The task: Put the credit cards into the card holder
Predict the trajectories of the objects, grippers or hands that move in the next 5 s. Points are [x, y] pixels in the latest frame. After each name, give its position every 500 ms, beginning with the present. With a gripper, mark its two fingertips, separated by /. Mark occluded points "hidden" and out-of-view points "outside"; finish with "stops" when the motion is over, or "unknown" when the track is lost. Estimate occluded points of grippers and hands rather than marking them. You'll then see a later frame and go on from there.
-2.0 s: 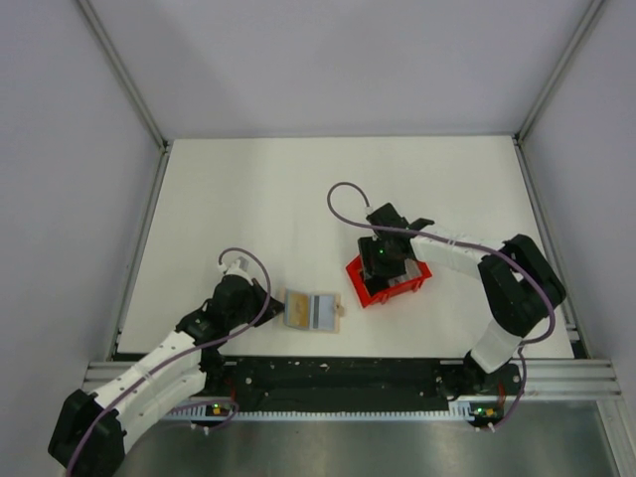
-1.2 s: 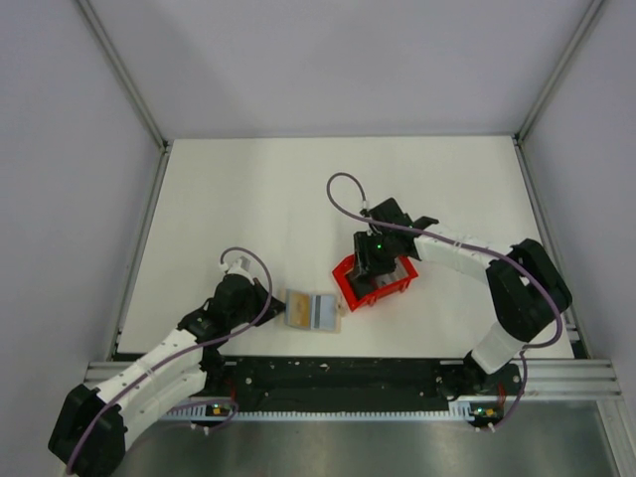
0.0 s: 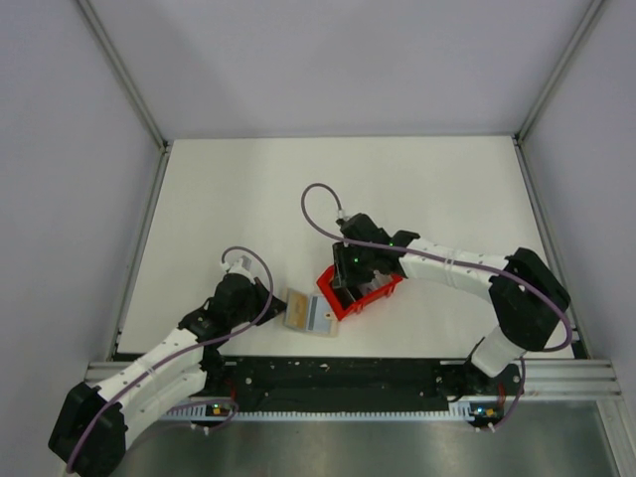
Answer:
robot's right gripper: [334, 286]/[343, 284] [330, 291]/[335, 290] [335, 284]/[337, 283] [331, 286]/[348, 280] [327, 291]/[347, 285] [328, 295]/[341, 291] [327, 293]/[340, 290] [331, 291]/[339, 289] [335, 288]/[338, 287] [341, 284]/[343, 283] [347, 292]/[349, 291]

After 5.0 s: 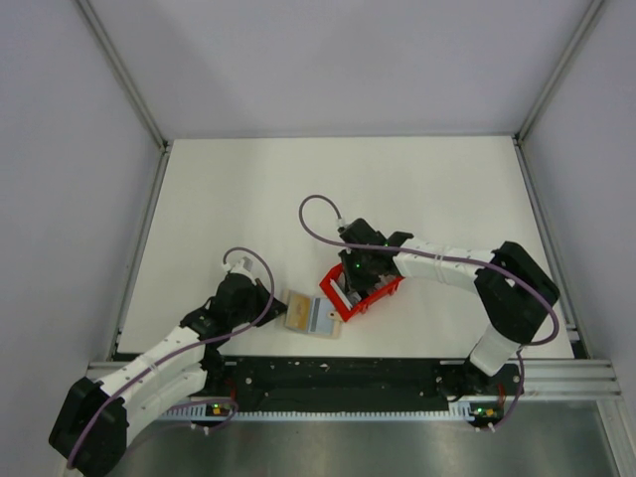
red plastic bin: [362, 287] [362, 287] [362, 285] [361, 284] [376, 279] [389, 275] [393, 274] [398, 273] stops
silver credit card: [350, 286] [351, 284] [351, 279] [323, 284] hidden hidden hidden hidden [305, 290] [299, 296] [297, 297]
robot's right gripper: [347, 292]/[349, 291] [348, 289]/[348, 289] [353, 274]/[354, 274] [320, 284]/[321, 284] [337, 285]/[337, 285] [364, 277]/[364, 277] [343, 280]/[343, 280] [318, 291]/[318, 291] [302, 289]/[302, 289] stops

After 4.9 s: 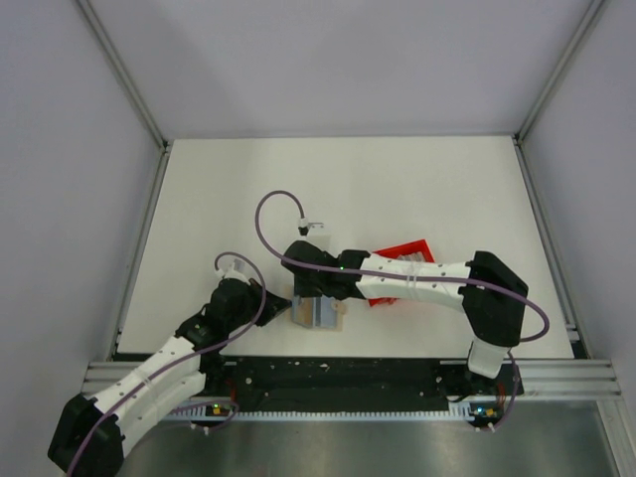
silver credit card: [297, 297] [296, 298] [296, 299] [299, 300] [304, 301] [310, 302] [316, 303] [326, 305] [334, 306] stops
robot's right gripper: [297, 287]/[298, 287] [295, 286]/[296, 286] [295, 289]/[295, 289] [299, 290]/[299, 290] [307, 290]/[307, 290] [306, 290]/[306, 290] [311, 295]/[312, 295] [314, 290]/[314, 290] [333, 304]/[333, 304] stops

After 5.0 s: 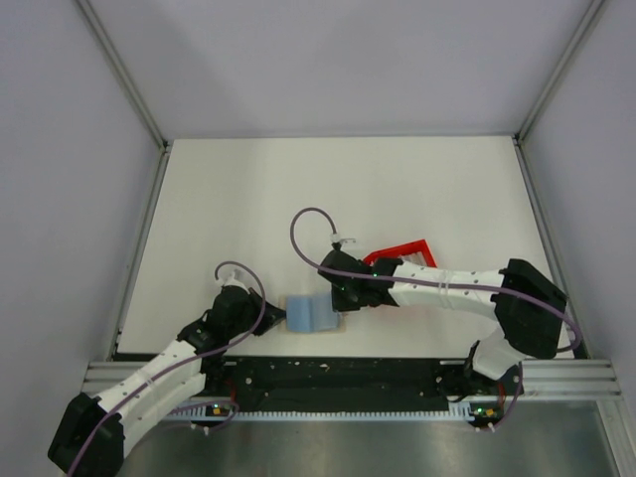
silver credit card: [337, 307] [338, 306] [340, 303] [333, 304] [319, 305] [320, 305] [332, 304] [331, 303] [306, 301] [294, 300] [314, 304]
robot's right gripper: [336, 305]/[336, 305] [323, 303]/[323, 303] [336, 302]/[337, 302] [333, 304]/[333, 304] [318, 308]/[318, 308] [308, 302]/[308, 302] [332, 298]/[332, 298] [334, 306]/[334, 306] [308, 306]/[308, 306] [293, 302]/[293, 302] [332, 302]/[333, 302]

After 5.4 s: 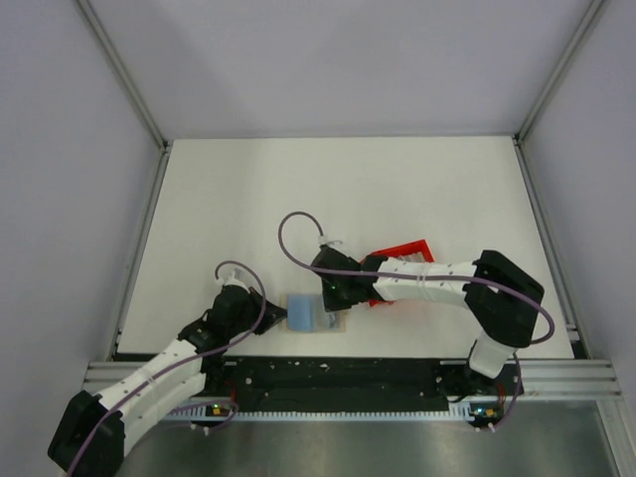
silver credit card: [329, 307] [326, 303] [327, 296] [326, 302] [315, 305] [316, 304] [332, 304] [340, 306] [321, 304] [304, 302] [304, 299]
robot's right gripper: [327, 308]/[327, 308] [299, 308]/[299, 308] [311, 295]/[312, 295] [335, 306]/[335, 306] [313, 307]/[313, 307] [296, 300]/[296, 300] [333, 302]/[333, 302] [339, 307]/[340, 307] [321, 308]/[321, 308] [296, 307]/[296, 307] [297, 303]/[297, 303]

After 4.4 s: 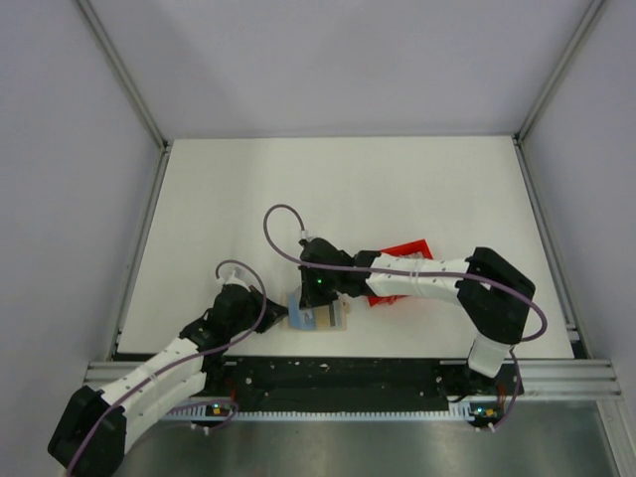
silver credit card: [304, 302] [304, 300] [319, 306] [323, 310] [319, 311] [317, 308] [313, 309] [315, 309] [311, 310] [307, 311] [305, 311]
robot's right gripper: [301, 307]/[301, 307] [292, 306]/[292, 306] [321, 309]/[322, 309] [316, 310]/[317, 310] [314, 310]/[314, 310] [314, 306]/[314, 306] [310, 309]/[310, 309] [316, 302]/[326, 304] [307, 310]/[317, 310] [304, 314]/[315, 314] [298, 314]/[308, 314]

